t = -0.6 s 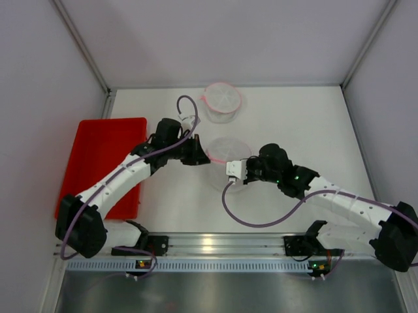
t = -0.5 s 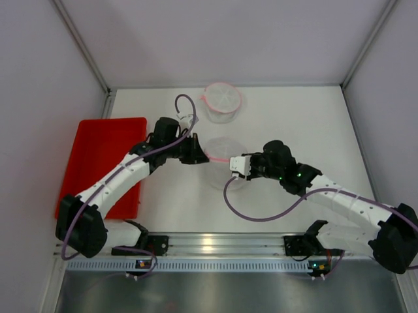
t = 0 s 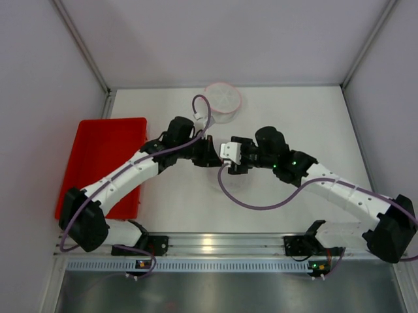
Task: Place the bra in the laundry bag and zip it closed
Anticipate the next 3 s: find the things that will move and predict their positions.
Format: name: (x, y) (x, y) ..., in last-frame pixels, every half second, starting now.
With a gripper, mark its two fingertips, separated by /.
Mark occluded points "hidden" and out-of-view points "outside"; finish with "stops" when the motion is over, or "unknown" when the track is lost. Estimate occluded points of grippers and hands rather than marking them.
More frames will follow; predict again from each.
white mesh laundry bag with pink zipper: (231, 167) (233, 167) (234, 167) (242, 161) (255, 124) (264, 97) (266, 99)
robot's left gripper: (222, 164)/(222, 164) (223, 163)/(223, 163) (211, 159)/(211, 159) (211, 157)/(215, 157) (191, 127)/(206, 130) (178, 123)/(193, 122) (172, 131)/(189, 131)
robot's right gripper: (227, 163)/(228, 146) (225, 161)/(225, 159) (232, 156)/(232, 156) (237, 155)/(237, 155) (270, 102)/(270, 102) (262, 99)/(264, 95) (267, 98)/(280, 77)

